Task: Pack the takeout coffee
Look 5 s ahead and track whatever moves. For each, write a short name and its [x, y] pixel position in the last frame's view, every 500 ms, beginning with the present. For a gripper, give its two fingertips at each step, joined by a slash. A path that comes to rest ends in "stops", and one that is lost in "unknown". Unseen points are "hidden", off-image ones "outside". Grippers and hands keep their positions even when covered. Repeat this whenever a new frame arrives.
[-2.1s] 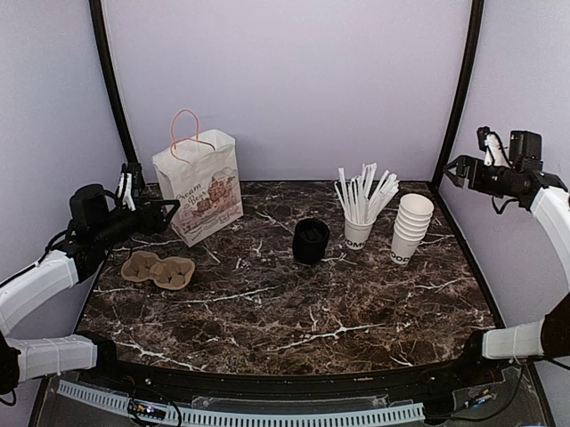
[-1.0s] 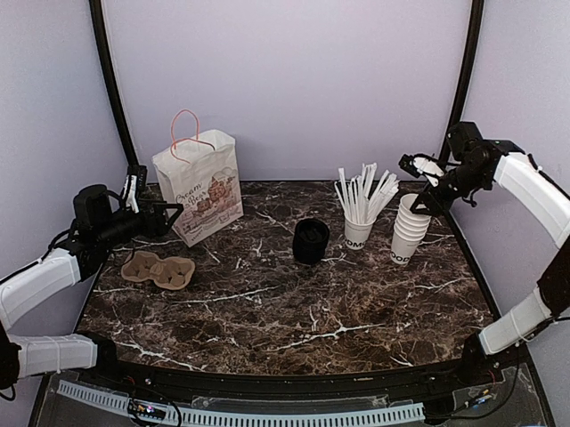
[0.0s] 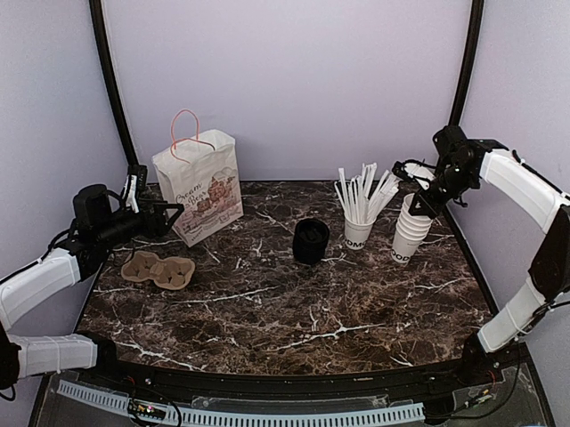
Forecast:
white paper cup: [414, 218] [424, 207] [439, 192] [442, 189] [441, 189] [436, 188] [438, 173] [413, 178] [359, 237] [305, 297] [300, 302]
stack of white paper cups: [411, 231] [420, 222] [436, 204] [436, 205] [434, 207] [428, 218] stops
robot's right gripper: [411, 212]/[411, 211] [421, 200]/[422, 200] [435, 188]/[435, 187] [438, 181]/[438, 181] [438, 179]/[438, 179] [435, 178]/[436, 178] [440, 162]/[440, 162] [420, 163]/[420, 163] [339, 248]/[338, 247] [300, 308]/[300, 307] [299, 313]/[297, 305]

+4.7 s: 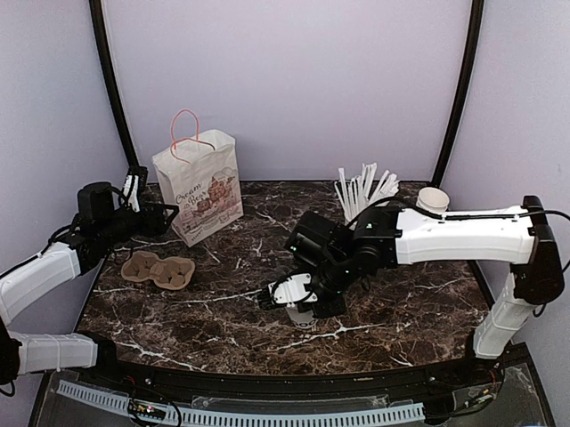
robot's left gripper: [160, 207]/[178, 209] [161, 207]/[179, 209] [192, 201]/[209, 205] [255, 208]/[273, 212] [279, 213]/[297, 216] [284, 220]/[300, 223] [290, 223]/[305, 227] [290, 226]/[301, 229] stops
robot's right gripper: [301, 310]/[301, 309] [300, 313]/[298, 303] [350, 238]/[352, 227] [364, 294]/[365, 284] [358, 287]/[360, 278] [358, 290]/[360, 281] [358, 292]/[360, 282] [358, 292]/[360, 283] [358, 295]/[360, 285] stops

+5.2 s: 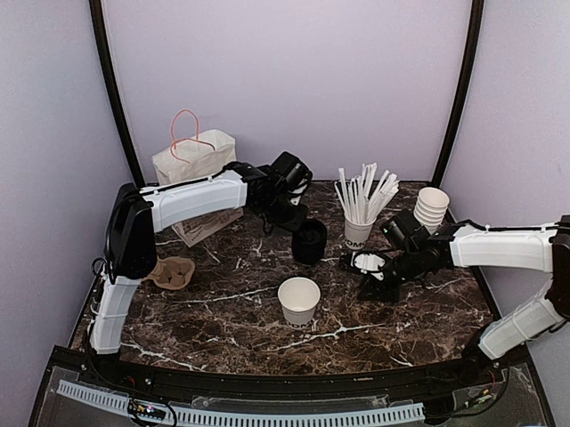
black cup lid: [310, 231] [311, 216] [306, 216] [434, 315] [456, 327] [456, 327] [457, 330] [435, 310] [414, 290] [402, 262] [390, 234]
robot's left gripper: [294, 224]/[298, 225] [298, 211]/[300, 211] [292, 210]/[293, 210] [264, 190]/[266, 190] [262, 198]/[272, 202] [263, 204]/[279, 213] [262, 212]/[277, 221] [261, 211]/[275, 220] [261, 201]/[276, 214] [304, 194]/[319, 238] [341, 178]/[353, 241]
robot's right gripper: [359, 298]/[361, 288] [359, 300]/[360, 290] [355, 278]/[357, 268] [341, 229]/[343, 219] [397, 266]/[400, 256] [444, 305]/[444, 292] [456, 323]/[454, 311] [443, 314]/[443, 311] [408, 272]/[408, 269] [380, 215]/[379, 213] [372, 211]/[371, 210]

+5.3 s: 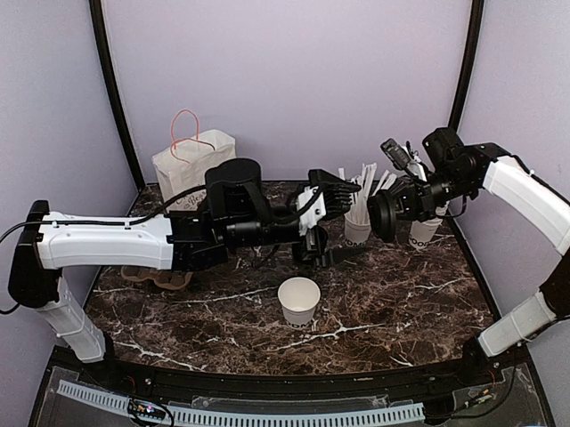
black cup lid: [383, 216] [382, 219] [382, 220] [382, 219] [373, 222] [342, 246] [310, 270] [301, 280] [300, 288] stops
robot's left gripper: [359, 189]/[370, 248] [369, 192]/[383, 246] [370, 195]/[385, 244] [372, 199]/[385, 240] [364, 201]/[377, 240] [305, 200]/[320, 238] [297, 248]/[300, 284] [300, 260]/[301, 294] [298, 268]/[298, 302] [299, 273]/[298, 306] [301, 270]/[301, 307]
robot's right gripper: [372, 213]/[371, 212] [372, 217]/[371, 216] [372, 217]/[371, 216] [372, 217]/[370, 215] [376, 219]/[372, 214] [383, 231]/[383, 223] [382, 234]/[383, 226] [383, 236]/[384, 228] [384, 239]/[385, 230] stops

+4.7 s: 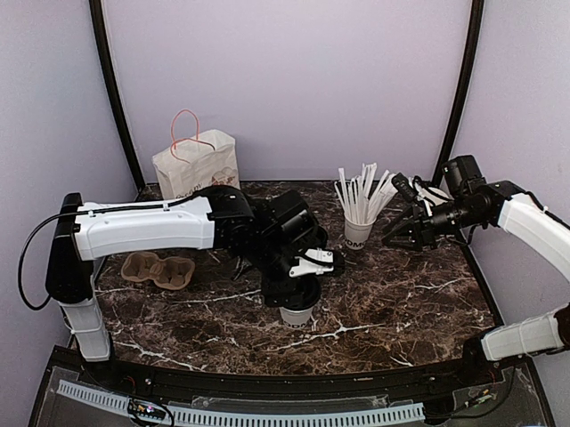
robot's left gripper: [300, 271]/[299, 307] [301, 268]/[301, 306] [269, 231]/[279, 269] [242, 238]/[266, 255] [235, 236]/[260, 248] stops
robot's right gripper: [384, 241]/[385, 232] [384, 241]/[385, 232] [355, 262]/[354, 243] [317, 290]/[312, 261] [309, 306]/[300, 271] [304, 302]/[298, 272] [300, 301]/[296, 275] [300, 305]/[296, 280] [298, 299]/[294, 273] [299, 302]/[296, 277] [299, 303]/[296, 278]

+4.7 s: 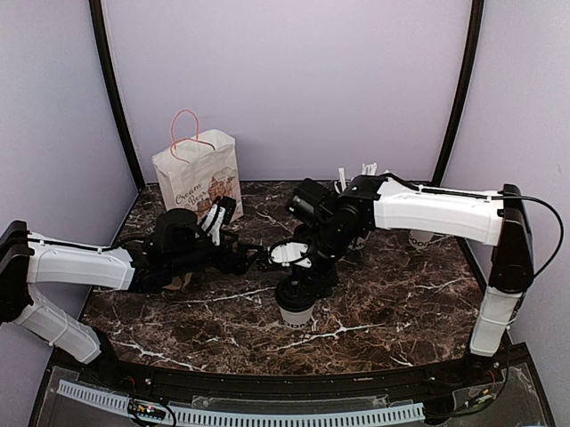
robot's left gripper: [237, 236]/[262, 249] [238, 237]/[263, 250] [242, 248]/[264, 260] [258, 249]/[277, 253] [280, 273]/[299, 281] [284, 278]/[300, 287] [287, 278]/[303, 287] [287, 279]/[303, 287] [288, 280]/[303, 288] [290, 282]/[305, 289] [286, 275]/[302, 286]
robot's right gripper: [300, 303]/[296, 278] [300, 304]/[296, 278] [312, 285]/[306, 249] [334, 298]/[338, 278] [330, 317]/[333, 304] [323, 309]/[323, 303] [320, 300]/[322, 298] [320, 291]/[322, 291] [320, 293]/[322, 294] [320, 295]/[323, 297] [322, 291]/[326, 290]

